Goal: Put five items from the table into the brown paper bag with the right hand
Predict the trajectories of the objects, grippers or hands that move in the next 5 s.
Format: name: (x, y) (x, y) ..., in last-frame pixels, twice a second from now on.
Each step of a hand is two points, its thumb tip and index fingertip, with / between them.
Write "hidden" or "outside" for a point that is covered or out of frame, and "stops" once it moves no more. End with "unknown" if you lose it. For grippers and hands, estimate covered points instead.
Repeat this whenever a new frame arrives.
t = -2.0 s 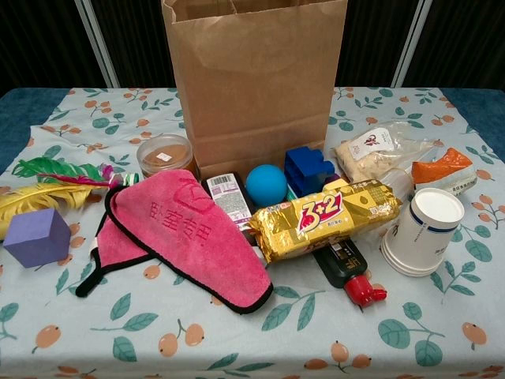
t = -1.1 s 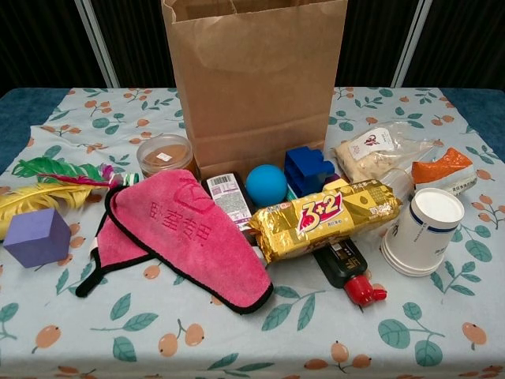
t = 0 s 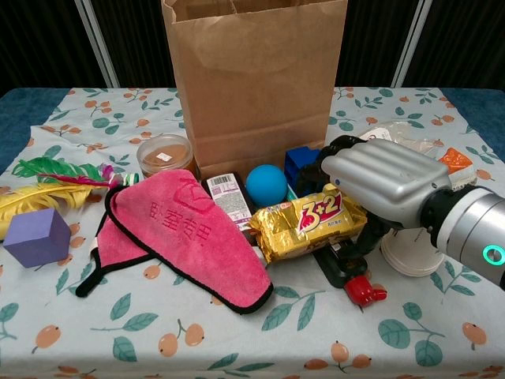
gold 3+2 biscuit pack: (324, 219) (325, 201) hidden hidden hidden hidden hidden hidden hidden hidden hidden
right robot hand: (339, 253)/(299, 189) (331, 220)/(305, 172) outside outside outside outside outside outside outside (496, 192)/(473, 145) (460, 201)/(439, 161)

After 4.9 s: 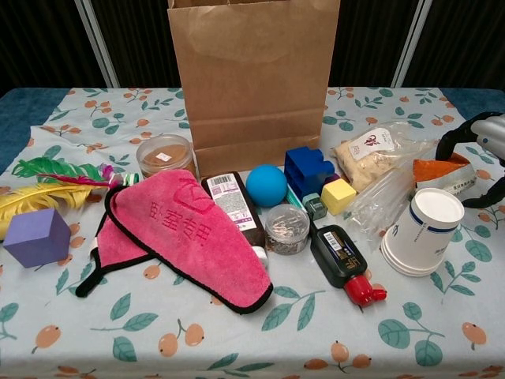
orange and white snack packet: (445, 174) (454, 174) (476, 88) hidden (259, 1) hidden hidden hidden hidden hidden hidden
stack of white paper cups: (422, 233) (422, 233) (422, 233) (422, 233) (422, 233) (422, 233) (422, 233) (422, 233) (422, 233) (421, 232) (419, 130)
bundle of clear plastic straws: (390, 195) (390, 195) (390, 195) (390, 195) (390, 195) (390, 195) (390, 195) (390, 195) (390, 195) (390, 195) (397, 184)
right robot hand: (462, 203)/(439, 162) (453, 194)/(440, 158) (478, 114)/(481, 67) outside outside outside outside (484, 230)/(440, 167) (440, 249)/(398, 189) (440, 239)/(413, 196) (440, 139)/(430, 75)

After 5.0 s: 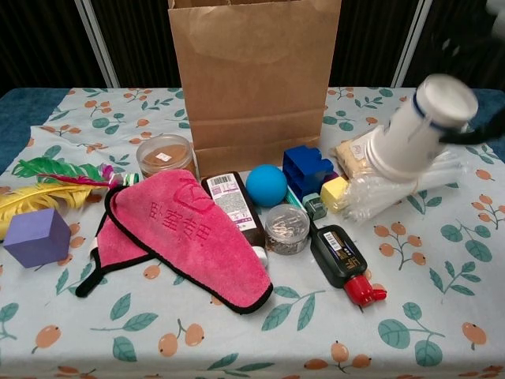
stack of white paper cups: (419, 130) hidden hidden (266, 1) hidden hidden hidden hidden hidden hidden hidden
bundle of clear plastic straws: (397, 184) (410, 207) (410, 207) (410, 207) (410, 207) (410, 207) (410, 207) (413, 209) (410, 105) hidden hidden
right robot hand: (440, 139)/(430, 75) outside outside outside outside outside (433, 223)/(382, 175) (416, 225)/(385, 190) (410, 129)/(390, 80) outside outside

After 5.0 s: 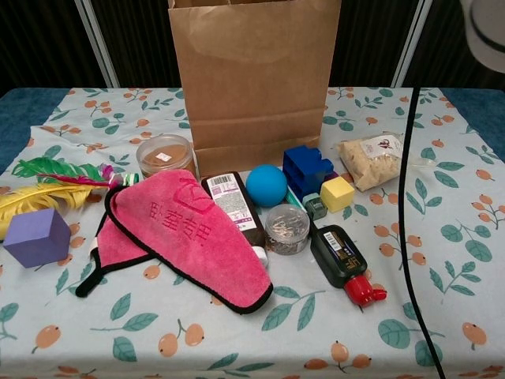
clear bag of beige snacks: (376, 160) (376, 160) (376, 160) (376, 160) (376, 160) (376, 160) (398, 118) (432, 3) hidden hidden hidden
right robot hand: outside outside outside outside (432, 152)/(395, 90) (397, 173)/(368, 123) (394, 135)/(379, 92) outside outside outside outside

